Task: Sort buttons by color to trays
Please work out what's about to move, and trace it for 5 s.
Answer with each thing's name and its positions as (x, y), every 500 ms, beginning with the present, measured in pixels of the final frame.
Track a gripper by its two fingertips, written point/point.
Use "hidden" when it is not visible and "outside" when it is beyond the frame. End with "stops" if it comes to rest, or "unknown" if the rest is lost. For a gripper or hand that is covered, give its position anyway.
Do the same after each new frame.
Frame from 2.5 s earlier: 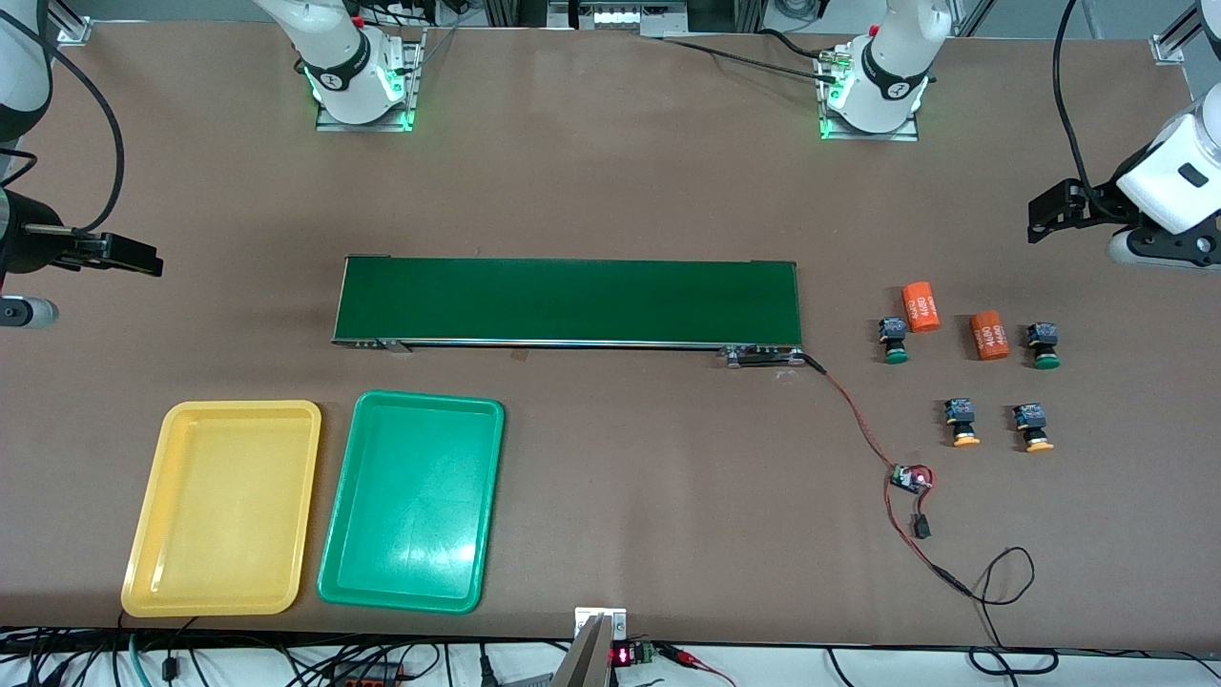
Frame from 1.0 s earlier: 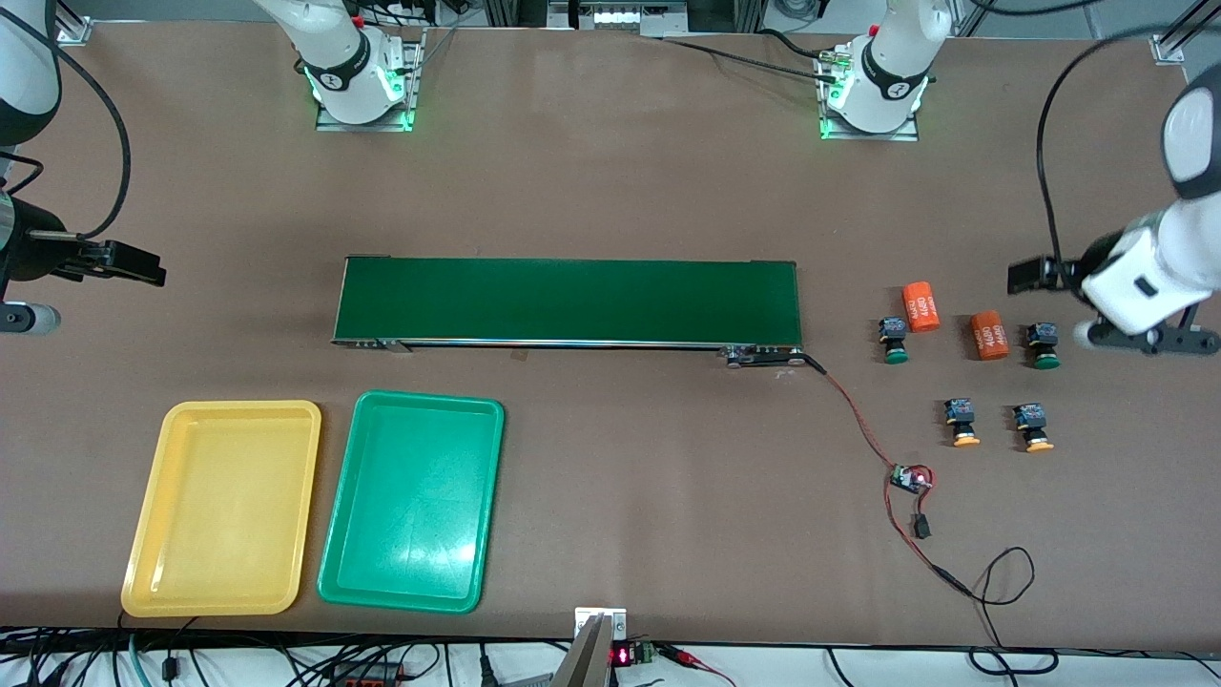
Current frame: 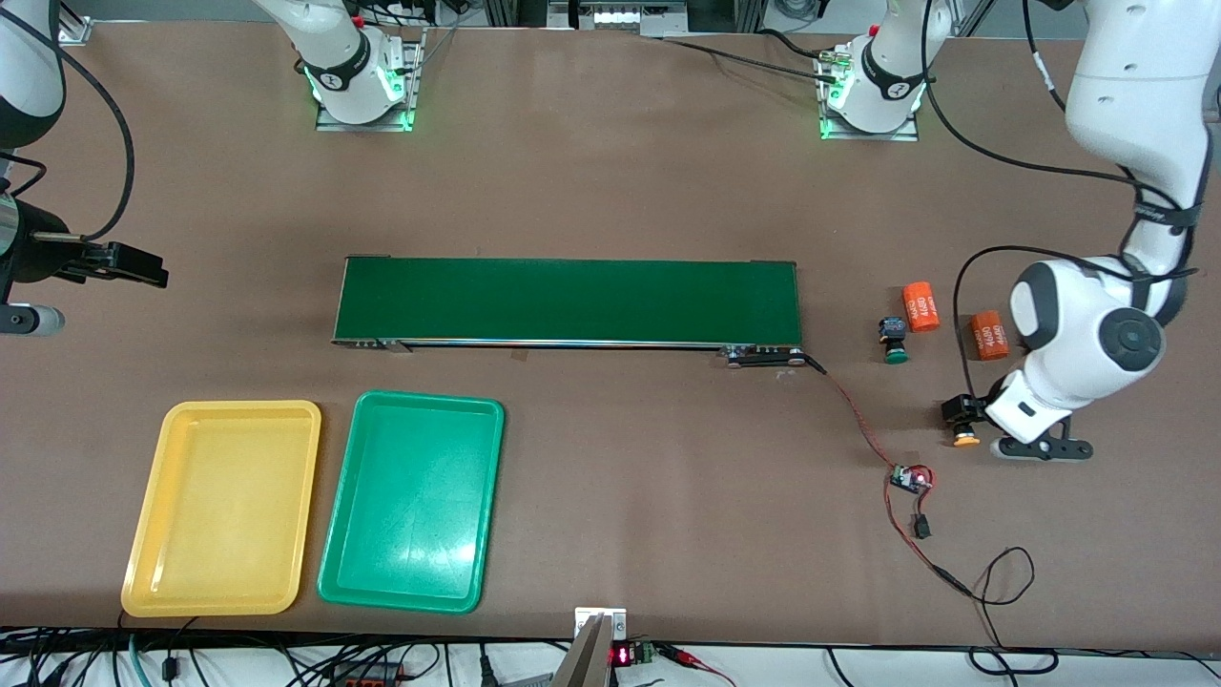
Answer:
yellow push button: (962, 422) (964, 418) (959, 405) (838, 339) (742, 299) (733, 303) (723, 305) (713, 305) (701, 305) (690, 305) (678, 305)
robot's left gripper: (949, 423)/(1003, 425) (941, 417)/(977, 418) (948, 405)/(971, 407) (823, 339)/(847, 342) (730, 299)/(753, 300) (726, 306)/(772, 308) (858, 351)/(918, 343) (975, 354)/(1030, 347) (967, 348)/(1015, 344) (973, 342)/(998, 340) (983, 351)/(1011, 360)
robot's right gripper: (88, 276)/(162, 281) (89, 276)/(164, 280) (90, 276)/(164, 279) (91, 275)/(165, 278) (94, 274)/(167, 278) (96, 274)/(168, 277) (96, 274)/(169, 277) (98, 273)/(171, 277) (101, 273)/(173, 276) (104, 273)/(176, 276) (112, 259)/(184, 261)

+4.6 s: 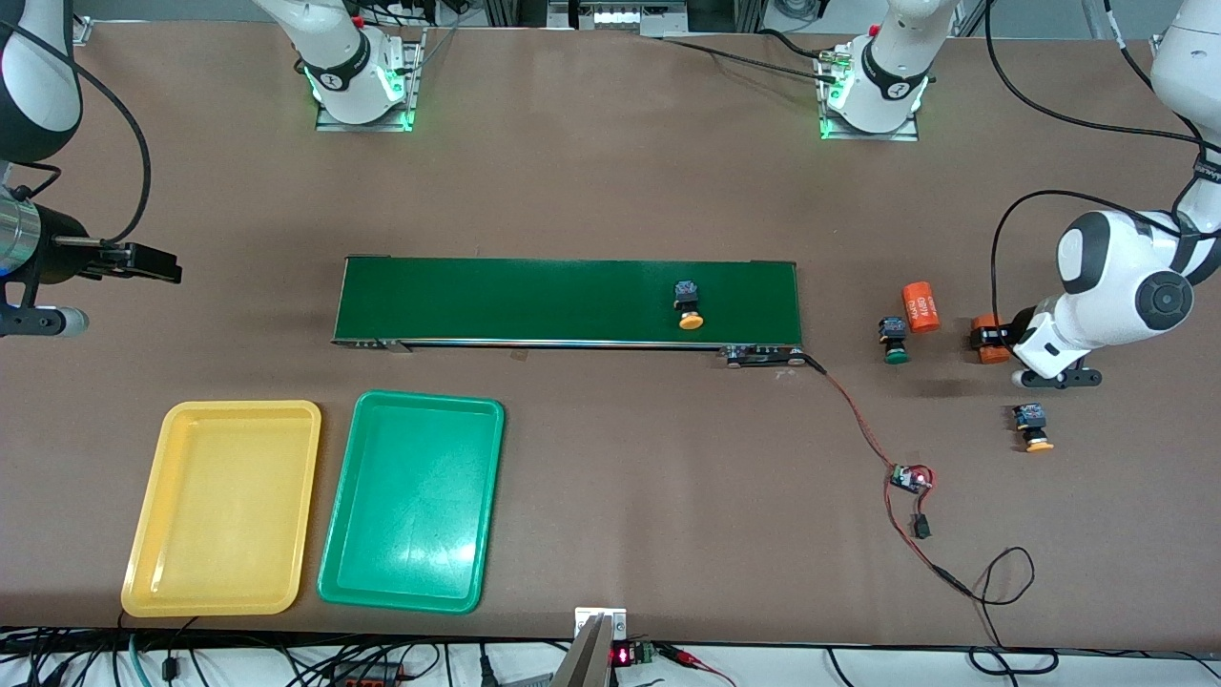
yellow push button: (689, 305) (677, 305) (666, 305) (654, 305) (643, 305) (633, 305) (621, 305) (611, 305) (600, 305) (590, 303) (578, 303)
orange cylinder: (990, 340) (993, 354) (898, 342) (812, 316) (753, 300) (737, 297) (724, 285) (713, 291) (702, 300) (692, 302) (680, 297)
robot's left gripper: (975, 343)/(999, 343) (976, 349)/(1004, 359) (895, 333)/(908, 359) (802, 311)/(802, 339) (756, 293)/(752, 320) (759, 285)/(756, 336) (835, 316)/(856, 368) (865, 342)/(918, 360) (896, 347)/(949, 349) (870, 341)/(920, 346) (870, 340)/(903, 344)
robot's right gripper: (104, 273)/(176, 276) (115, 252)/(186, 254) (200, 218)/(264, 218) (345, 216)/(409, 218) (388, 227)/(446, 230) (426, 233)/(483, 238) (452, 236)/(508, 242) (464, 253)/(521, 254) (487, 248)/(542, 246) (515, 252)/(568, 250) (518, 270)/(570, 272)

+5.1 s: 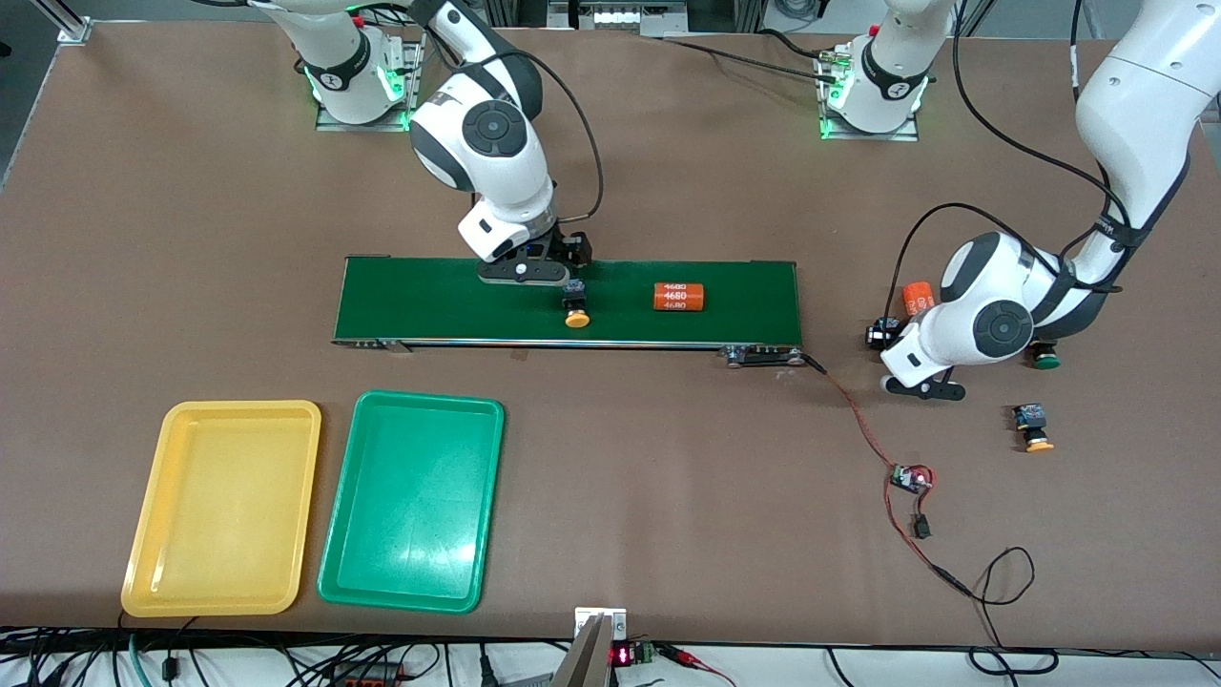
yellow push button: (576, 303) (566, 303) (555, 303) (533, 310) (476, 340) (417, 371) (348, 402) (279, 434) (241, 453) stops
orange cylinder: (677, 296) (667, 298) (656, 298) (646, 298) (634, 298) (622, 298) (611, 298) (600, 298) (588, 298) (576, 298) (564, 298)
green push button: (885, 340) (864, 334) (796, 313) (753, 302) (749, 305) (744, 307) (732, 307) (720, 307) (709, 307) (698, 307) (686, 307)
orange cylinder: (920, 305) (920, 305) (920, 305) (920, 305) (920, 305) (918, 306) (909, 311) (900, 316) (870, 319) (812, 320) (762, 308)
robot's left gripper: (871, 341)/(897, 343) (860, 339)/(882, 341) (798, 315)/(822, 319) (754, 303)/(785, 309) (800, 326)/(855, 330) (906, 330)/(962, 328) (892, 314)/(939, 313) (897, 307)/(922, 307) (856, 314)/(882, 323) (817, 295)/(833, 318) (777, 288)/(786, 314)
robot's right gripper: (521, 269)/(573, 272) (532, 265)/(583, 265) (517, 289)/(567, 290) (519, 297)/(561, 298) (517, 317)/(539, 318) (390, 369)/(416, 370) (236, 408)/(263, 406) (226, 438)/(252, 435) (232, 452)/(257, 449) (204, 457)/(262, 452) (222, 401)/(283, 399)

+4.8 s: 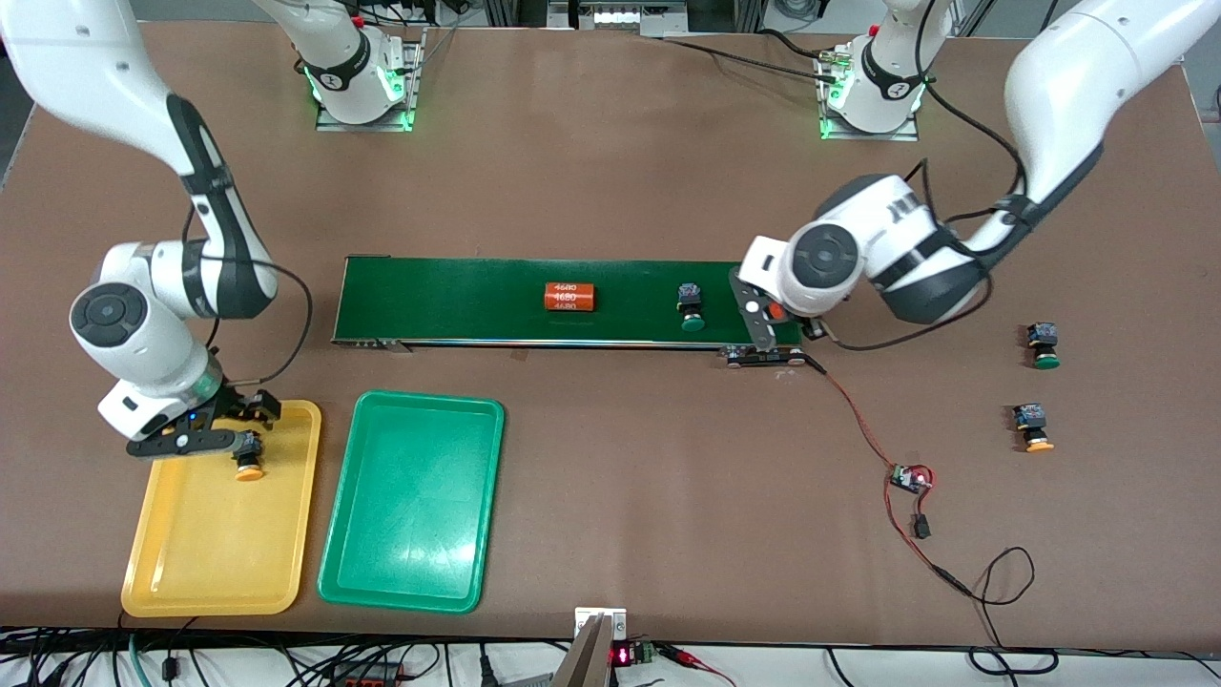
orange cylinder: (568, 298) (558, 298) (546, 298) (536, 296) (525, 296) (513, 296) (502, 296) (490, 296) (481, 296) (471, 296) (460, 296)
green push button: (691, 307) (680, 307) (668, 307) (657, 307) (647, 307) (635, 307) (622, 307) (612, 306) (601, 305) (591, 305) (581, 305)
orange cylinder: (767, 309) (756, 306) (755, 310) (750, 314) (734, 302) (717, 288) (706, 290) (699, 302) (687, 296) (675, 292) (666, 294)
yellow push button: (1032, 427) (1032, 427) (1032, 427) (1032, 427) (1032, 427) (1032, 427) (1032, 427) (1034, 427) (998, 411) (903, 366) (794, 332)
robot's left gripper: (791, 290)/(802, 316) (770, 284)/(778, 310) (766, 280)/(782, 328) (822, 321)/(862, 360) (880, 347)/(936, 367) (981, 397)/(1042, 401) (1028, 437)/(1087, 434) (1018, 435)/(1051, 435) (982, 419)/(1004, 420) (889, 372)/(911, 377) (774, 337)/(796, 340)
robot's right gripper: (205, 433)/(265, 428) (257, 343)/(316, 343) (302, 297)/(364, 299) (380, 257)/(441, 261) (459, 256)/(517, 259) (514, 253)/(569, 255) (529, 258)/(582, 259) (532, 265)/(585, 264) (536, 271)/(589, 269) (540, 276)/(592, 278) (543, 278)/(593, 281)

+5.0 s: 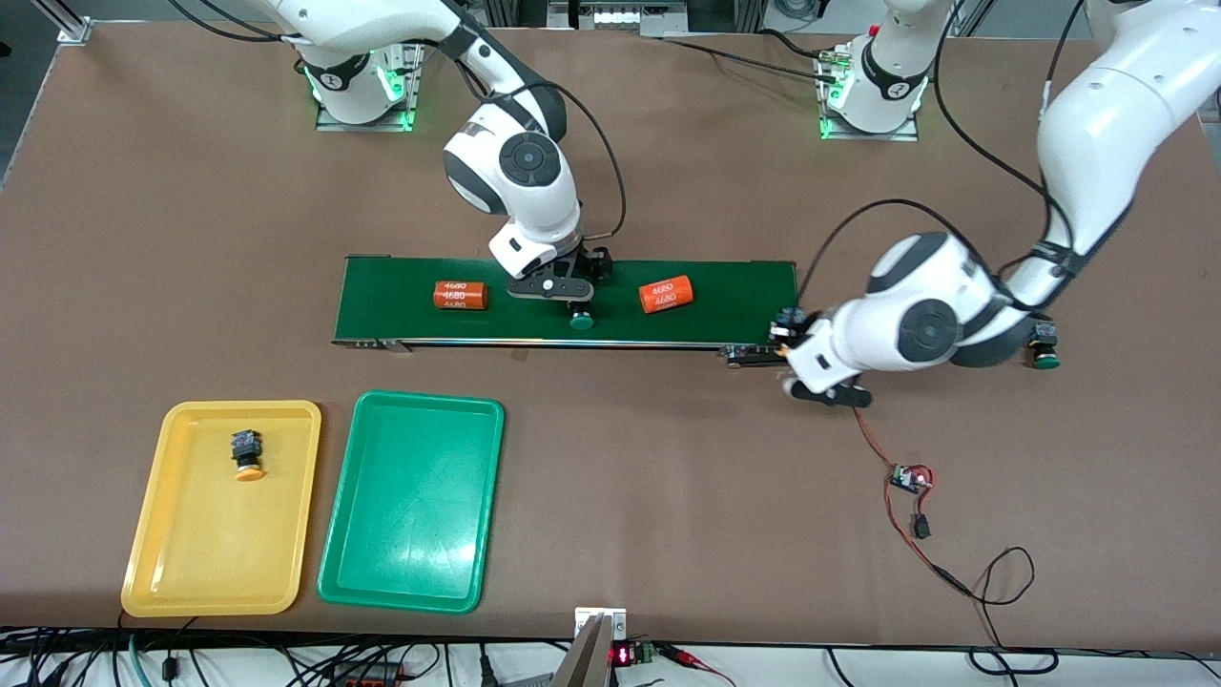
orange cylinder: (460, 296) (448, 296) (439, 295) (432, 294) (422, 294) hidden hidden hidden hidden (368, 294) (356, 297)
green push button: (580, 305) (568, 305) (527, 327) (453, 375) (417, 445) (418, 462) (421, 475) stops
orange cylinder: (666, 294) (654, 294) (644, 294) (634, 294) (622, 294) (613, 294) (603, 294) (593, 293) (583, 293) (572, 292) (561, 292)
yellow push button: (788, 330) (756, 310) (745, 310) (735, 311) (725, 311) (716, 311) (706, 311) (696, 310) (685, 310) (675, 309) (664, 309)
green push button: (1044, 345) (1044, 345) (1044, 345) (1044, 345) (1044, 345) (1044, 345) (1040, 344) (962, 332) (881, 321) (801, 310) (777, 310)
robot's left gripper: (770, 335)/(791, 338) (742, 312)/(768, 315) (803, 340)/(854, 338) (945, 348)/(1002, 343) (1019, 327)/(1072, 325) (1026, 339)/(1077, 344) (1023, 338)/(1054, 341) (1022, 336)/(1043, 340) (936, 312)/(957, 315) (791, 306)/(813, 309) (759, 296)/(782, 300)
robot's right gripper: (544, 279)/(594, 282) (546, 293)/(587, 296) (530, 321)/(553, 324) (442, 380)/(467, 382) (405, 447)/(429, 447) (404, 471)/(427, 469) (387, 472)/(440, 469) (372, 443)/(429, 442) (416, 342)/(474, 347) (469, 303)/(526, 311) (473, 310)/(529, 318)

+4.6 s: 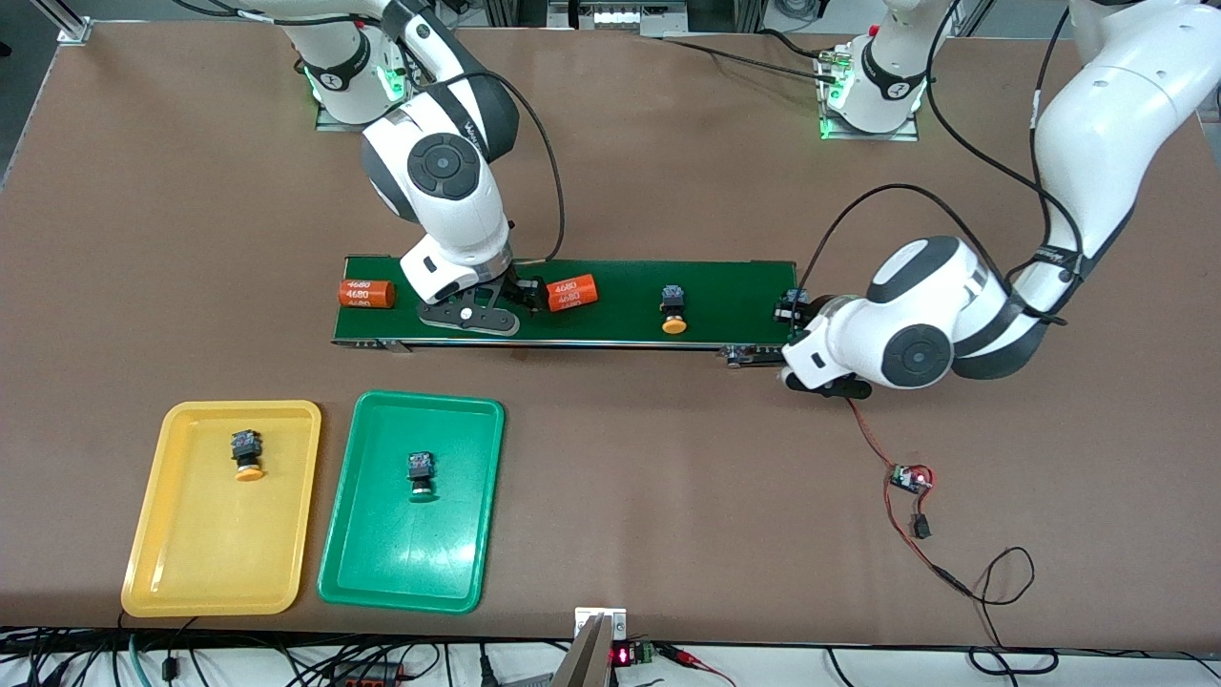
orange cylinder: (366, 294) (354, 298) (342, 301) (321, 319) (294, 308) stops
orange cylinder: (570, 292) (560, 292) (550, 292) (537, 292) (527, 292) (516, 292) (505, 292) (494, 292) (486, 292) hidden hidden
yellow push button: (674, 309) (662, 309) (651, 309) (640, 309) (630, 309) (619, 309) (608, 308) (597, 307) (580, 314) (558, 330) (536, 345)
green push button: (792, 313) (775, 309) (758, 305) (745, 305) (735, 305) (724, 305) (713, 305) (702, 305) (692, 305) (682, 304) (672, 304)
robot's left gripper: (785, 307)/(807, 310) (756, 294)/(782, 300) (799, 327)/(853, 329) (903, 352)/(966, 349) (993, 321)/(1063, 325) (1050, 279)/(1126, 278) (1026, 252)/(1101, 253) stops
robot's right gripper: (471, 305)/(527, 313) (473, 310)/(529, 318) (473, 310)/(529, 319) (512, 284)/(566, 293) (555, 259)/(608, 263) (563, 259)/(615, 261) (565, 269)/(616, 271) (560, 284)/(610, 286) (554, 303)/(605, 304) (564, 313)/(591, 314) (548, 341)/(569, 343)

